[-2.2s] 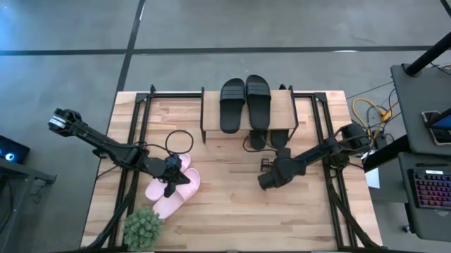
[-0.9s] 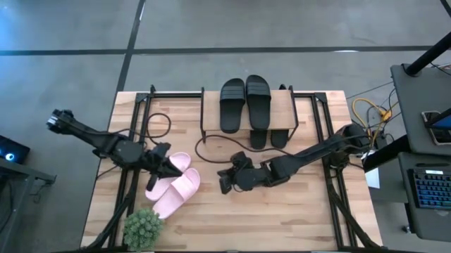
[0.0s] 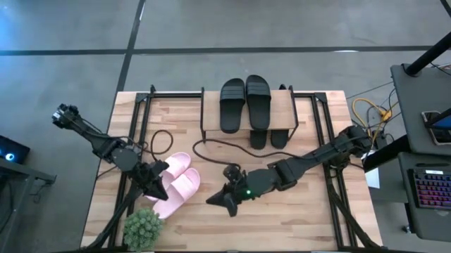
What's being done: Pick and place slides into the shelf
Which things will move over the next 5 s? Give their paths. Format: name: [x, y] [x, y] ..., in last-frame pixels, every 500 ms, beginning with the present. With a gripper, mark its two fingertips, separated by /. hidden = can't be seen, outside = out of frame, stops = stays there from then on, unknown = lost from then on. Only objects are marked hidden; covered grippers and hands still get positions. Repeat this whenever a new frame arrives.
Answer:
pink slide sandal: [177, 193] [177, 193] [177, 193] [177, 193] [177, 193] [177, 193] [177, 193] [177, 193] [177, 192] [177, 191] [200, 176]
robot's left gripper: [167, 198]/[167, 199] [163, 198]/[163, 199] [166, 198]/[165, 198] [165, 197]/[164, 197] [176, 188]/[176, 188] [169, 196]/[168, 196] [177, 202]/[177, 203] [184, 189]/[181, 194] [185, 181]/[180, 188] [187, 180]/[186, 181] [217, 157]/[217, 157]
robot's right gripper: [206, 201]/[206, 201] [202, 202]/[202, 202] [196, 192]/[196, 192] [193, 189]/[193, 189] [197, 182]/[197, 182] [212, 176]/[212, 175] [212, 177]/[214, 173] [215, 178]/[218, 172] [218, 177]/[221, 171] [218, 176]/[222, 170] [236, 171]/[240, 167]

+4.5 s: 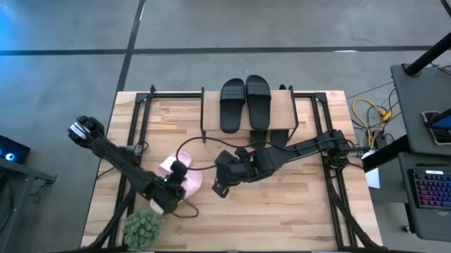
pink slide sandal: [177, 191] [200, 176] [223, 161] [232, 157] [233, 159] [233, 159] [233, 159] [233, 159] [233, 159] [234, 153] [236, 145]
robot's left gripper: [187, 180]/[186, 181] [217, 157]/[217, 157] [230, 142]/[230, 142] [237, 143]/[237, 146] [234, 145]/[235, 152] [220, 166]/[220, 175] [214, 184]/[213, 188] [198, 186]/[198, 186] [176, 178]/[176, 178] stops
robot's right gripper: [218, 176]/[222, 170] [236, 171]/[240, 167] [250, 178]/[253, 175] [253, 178]/[257, 174] [253, 177]/[257, 174] [253, 177]/[257, 174] [243, 188]/[245, 187] [239, 202]/[239, 202] [228, 195]/[228, 195] [223, 195]/[223, 195] [227, 182]/[227, 182]

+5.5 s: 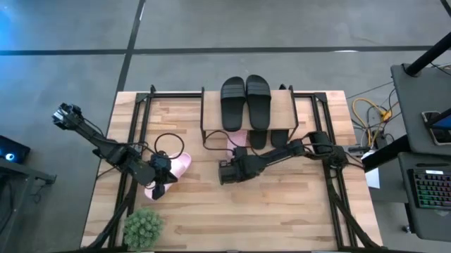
pink slide sandal: [168, 176] [168, 176] [168, 176] [168, 176] [168, 176] [168, 175] [176, 177] [195, 175] [208, 169] [215, 165] [216, 164]
robot's left gripper: [177, 181]/[177, 181] [177, 181]/[177, 181] [178, 182]/[178, 182] [165, 172]/[165, 173] [170, 164]/[168, 171] [175, 169]/[173, 177] [181, 166]/[181, 166] [207, 165]/[207, 165] [213, 153]/[213, 153] [220, 151]/[221, 157] [214, 156]/[215, 166]
robot's right gripper: [236, 162]/[236, 162] [236, 155]/[236, 155] [223, 180]/[223, 180] [233, 187]/[233, 187] [237, 189]/[237, 189] [237, 189]/[237, 189] [237, 189]/[237, 189] [237, 189]/[237, 189] [239, 189]/[239, 189] [241, 190]/[241, 190] [243, 192]/[243, 192]

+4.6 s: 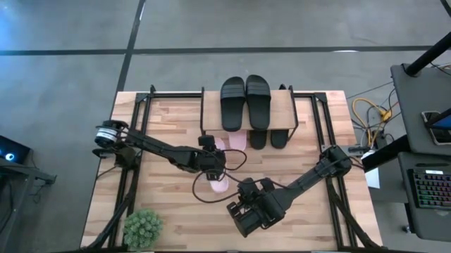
pink slide sandal: [216, 164] [216, 164] [216, 164] [217, 163] [219, 163] [220, 162] [220, 162] [220, 162] [218, 143] [217, 131] [217, 126]
robot's left gripper: [220, 150]/[221, 157] [211, 158]/[212, 167] [196, 168]/[197, 171] [200, 164]/[200, 165] [207, 160]/[207, 161] [201, 161]/[201, 161] [191, 167]/[191, 167] [184, 163]/[184, 163] stops
robot's right gripper: [241, 190]/[241, 190] [244, 195]/[244, 195] [242, 195]/[242, 195] [240, 193]/[240, 193] [239, 193]/[239, 193] [240, 195]/[240, 195] [221, 200]/[221, 200] [221, 193]/[221, 193] [221, 169]/[221, 169] [221, 151]/[221, 151] [213, 150]/[213, 150]

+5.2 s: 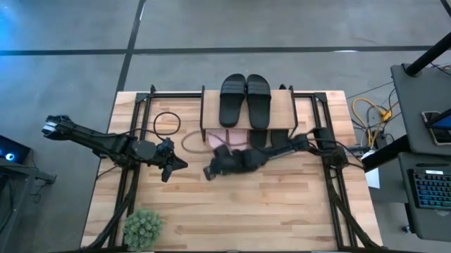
robot's right gripper: [212, 162]/[212, 162] [240, 166]/[240, 166] [234, 147]/[234, 147] [225, 159]/[225, 159] [220, 146]/[220, 146] [222, 167]/[222, 167] [258, 171]/[258, 171] [256, 151]/[256, 151] [257, 150]/[257, 150] [278, 164]/[278, 164] [283, 152]/[283, 152]

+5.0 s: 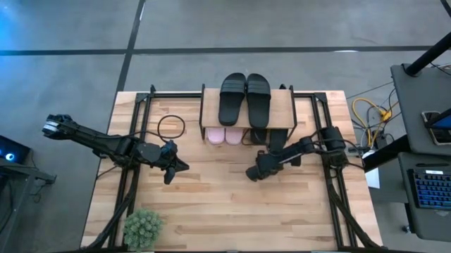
robot's left gripper: [189, 167]/[189, 167] [189, 167]/[189, 167] [189, 173]/[189, 173] [191, 160]/[191, 160] [180, 161]/[180, 162] [189, 147]/[189, 147] [177, 141]/[177, 141] [179, 143]/[179, 143] [178, 139]/[178, 140] [178, 135]/[178, 135] [179, 139]/[179, 139]
robot's right gripper: [283, 152]/[283, 152] [282, 147]/[282, 147] [245, 182]/[245, 182] [257, 138]/[257, 138] [261, 134]/[261, 134] [265, 145]/[265, 145] [290, 143]/[290, 143] [295, 152]/[295, 152] [289, 146]/[289, 146] [289, 155]/[289, 155] [285, 153]/[285, 153]

